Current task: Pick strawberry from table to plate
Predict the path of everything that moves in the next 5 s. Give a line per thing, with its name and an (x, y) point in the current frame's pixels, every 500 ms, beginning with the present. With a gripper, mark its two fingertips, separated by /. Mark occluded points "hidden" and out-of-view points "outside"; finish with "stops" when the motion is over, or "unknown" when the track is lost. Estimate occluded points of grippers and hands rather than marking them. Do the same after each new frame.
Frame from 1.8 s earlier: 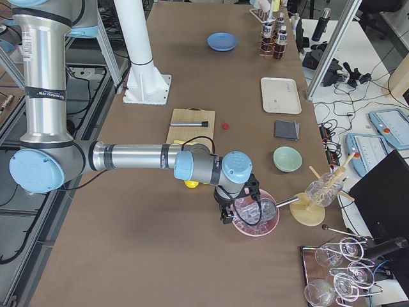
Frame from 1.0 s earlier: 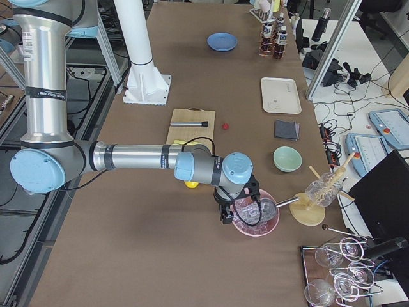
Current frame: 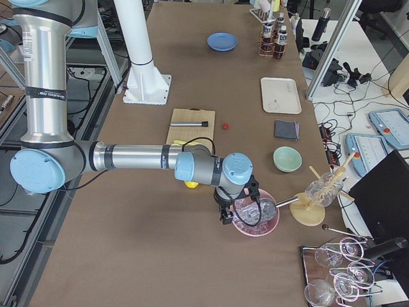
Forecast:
blue plate: (222, 42) (222, 42) (222, 42) (222, 42) (222, 42) (222, 42) (222, 42) (222, 42) (222, 42) (224, 43) (219, 54)
robot's left gripper: outside outside/(220, 0) outside/(220, 0) outside outside/(220, 1) (220, 10)/(219, 14) (221, 26)/(220, 31) (222, 34)/(221, 37) (221, 36)/(221, 37) (221, 35)/(221, 35) (218, 42)/(219, 42)
robot's right gripper: (217, 196)/(222, 218) (217, 196)/(222, 218) (216, 196)/(222, 219) (216, 196)/(222, 219) (217, 196)/(222, 218) (217, 195)/(223, 217) (219, 194)/(226, 215) (218, 193)/(225, 215) (220, 192)/(227, 213) (229, 178)/(237, 199) (232, 143)/(236, 162)

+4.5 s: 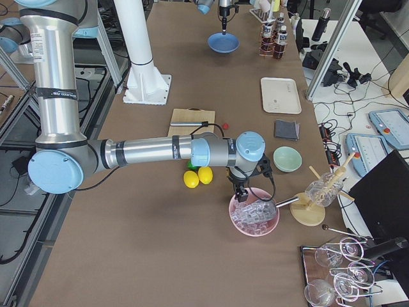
blue plate: (224, 43) (219, 55) (215, 66) (211, 77) (208, 85) stops
robot's left gripper: (221, 35)/(221, 35) (218, 43)/(218, 43) (215, 59)/(215, 59) (207, 72)/(207, 72) (206, 77)/(206, 77) (206, 77)/(206, 77) (205, 76)/(206, 78) (207, 71)/(209, 74) (219, 57)/(220, 60) (227, 44)/(227, 48) (228, 41)/(228, 45)
robot's right gripper: (229, 176)/(237, 197) (232, 142)/(236, 160) (231, 120)/(234, 136) (226, 112)/(229, 125) (224, 118)/(226, 130) (223, 120)/(225, 131) (223, 123)/(225, 130) (226, 115)/(227, 119) (221, 95)/(221, 99) (209, 85)/(209, 89) (206, 86)/(206, 90)

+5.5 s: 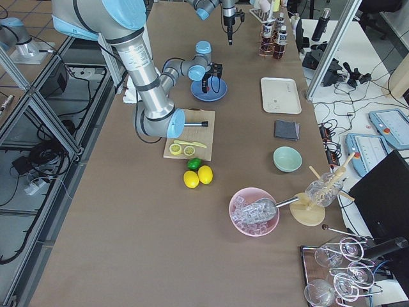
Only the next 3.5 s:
robot's left gripper: (228, 41)/(228, 45) (229, 38)/(230, 42) (233, 21)/(233, 24) outside/(232, 3) outside stops
robot's right gripper: (207, 84)/(206, 93) (219, 81)/(218, 93) (235, 107)/(236, 121) (236, 167)/(242, 187) (233, 200)/(240, 223) (232, 202)/(239, 226) stops

